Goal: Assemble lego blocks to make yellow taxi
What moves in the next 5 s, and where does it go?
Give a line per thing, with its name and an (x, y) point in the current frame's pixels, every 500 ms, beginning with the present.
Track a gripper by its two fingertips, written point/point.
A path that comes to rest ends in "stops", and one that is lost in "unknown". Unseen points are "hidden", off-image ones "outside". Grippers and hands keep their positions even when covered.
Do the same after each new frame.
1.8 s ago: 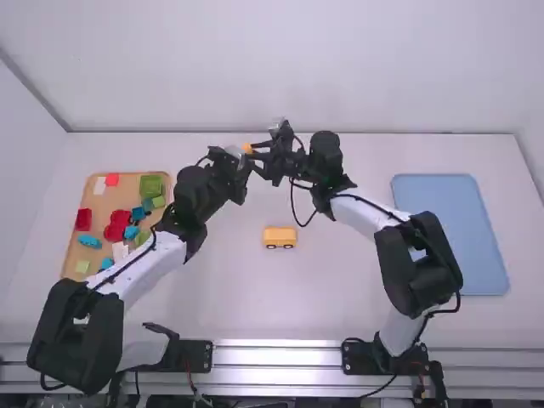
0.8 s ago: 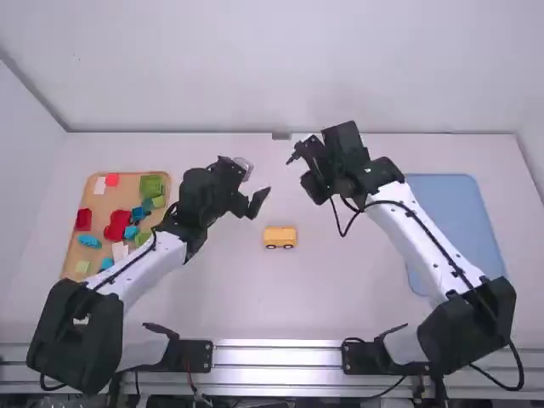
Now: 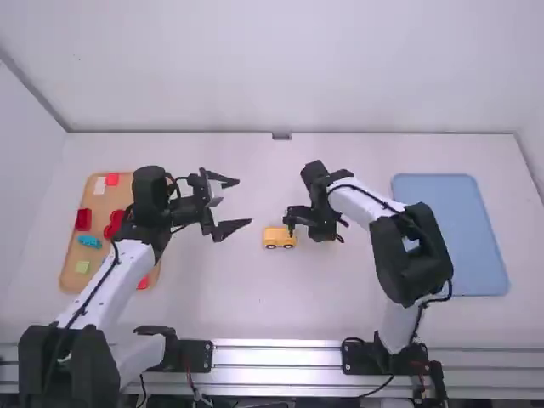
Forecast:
yellow lego roof brick: hidden hidden hidden (322, 240) (321, 239) (320, 239) (314, 225) (298, 220) (288, 226) (286, 235) (285, 241)
robot's left gripper: (239, 182)/(250, 219) (239, 183)/(250, 220) (230, 184)/(246, 217) (260, 203)/(263, 239) (268, 213)/(267, 247) (274, 220)/(273, 253) (277, 222)/(279, 254) (279, 225)/(282, 254) (279, 231)/(281, 247) (280, 234)/(281, 252) (280, 236)/(280, 254)
robot's right gripper: (317, 238)/(317, 229) (318, 253)/(318, 224) (316, 226)/(318, 193) (320, 242)/(326, 210) (319, 254)/(323, 230) (320, 242)/(321, 235) (318, 228)/(316, 219) (297, 224)/(296, 214) (288, 237)/(288, 228) (286, 239)/(286, 230) (283, 244)/(283, 236)

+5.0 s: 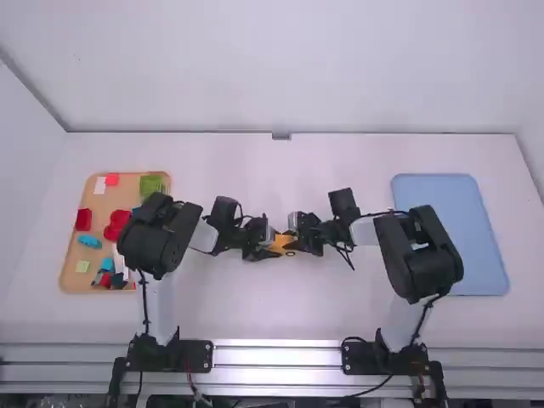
yellow lego roof brick: (285, 241) (284, 238) (285, 240) (284, 241) (284, 241) (285, 240) (283, 240) (280, 241) (283, 239) (365, 211) (380, 198)
yellow lego car body with wheels: (281, 245) (281, 246) (281, 247) (280, 247) (280, 247) (280, 246) (280, 246) (278, 245) (283, 242) (360, 213) (377, 201)
robot's left gripper: (280, 236)/(280, 254) (280, 237)/(280, 256) (281, 238)/(280, 256) (280, 238)/(280, 256) (279, 237)/(279, 256) (280, 237)/(279, 256) (273, 232)/(275, 261) (235, 175)/(254, 205) (190, 175)/(227, 186) (185, 175)/(222, 181) (185, 175)/(222, 180)
robot's right gripper: (283, 244)/(283, 236) (280, 242)/(280, 234) (285, 244)/(285, 236) (281, 245)/(281, 237) (280, 245)/(280, 236) (286, 241)/(285, 209) (302, 246)/(307, 217) (272, 256)/(274, 226) (280, 250)/(281, 235) (347, 218)/(355, 204) (418, 200)/(452, 191)

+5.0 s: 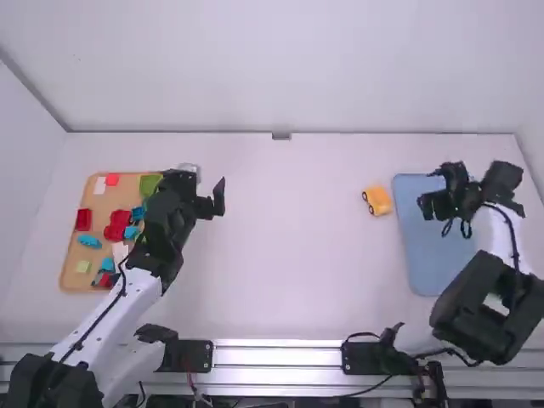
yellow lego roof brick: (380, 198) (379, 198) (379, 199) (378, 199) (380, 208) (382, 216) (382, 216) (380, 219) (378, 222) (379, 223) (397, 225)
yellow lego car body with wheels: (377, 201) (376, 201) (376, 201) (376, 201) (377, 211) (378, 218) (378, 218) (377, 222) (377, 225) (378, 226) (395, 228)
robot's left gripper: (185, 175)/(222, 180) (186, 175)/(223, 180) (191, 181)/(226, 186) (191, 181)/(226, 186) (191, 182)/(226, 186) (191, 182)/(226, 187) (191, 185)/(226, 190) (191, 185)/(226, 190) stops
robot's right gripper: (418, 200)/(452, 191) (379, 201)/(406, 188) (345, 186)/(371, 174) (349, 190)/(375, 181) (353, 199)/(379, 192) (362, 189)/(394, 183) (359, 215)/(392, 214) (361, 224)/(387, 223) (363, 228)/(389, 230) (366, 228)/(385, 229) (399, 206)/(421, 208)

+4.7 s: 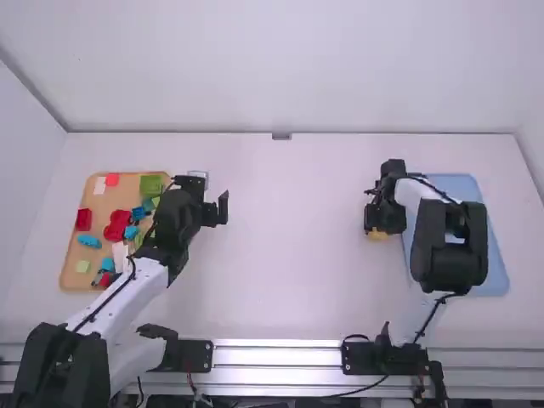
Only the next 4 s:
yellow lego roof brick: (380, 224) (409, 226) (437, 228) (440, 227) (441, 225) hidden hidden hidden (441, 224)
yellow lego car body with wheels: (378, 227) (407, 229) (435, 231) (438, 231) (438, 229) hidden hidden hidden (438, 229)
robot's left gripper: (191, 188)/(226, 193) (191, 190)/(226, 195) (191, 190)/(226, 195) (191, 189)/(226, 194) (186, 172)/(224, 180) (162, 179)/(202, 185) (163, 227)/(186, 228) (169, 232)/(180, 233) (174, 232)/(175, 233)
robot's right gripper: (368, 229)/(387, 231) (435, 203)/(458, 209) (431, 224)/(451, 232) (423, 229)/(458, 242) (401, 184)/(444, 187) (344, 188)/(381, 171) (387, 182)/(416, 180) (404, 193)/(417, 193) (400, 219)/(400, 219)

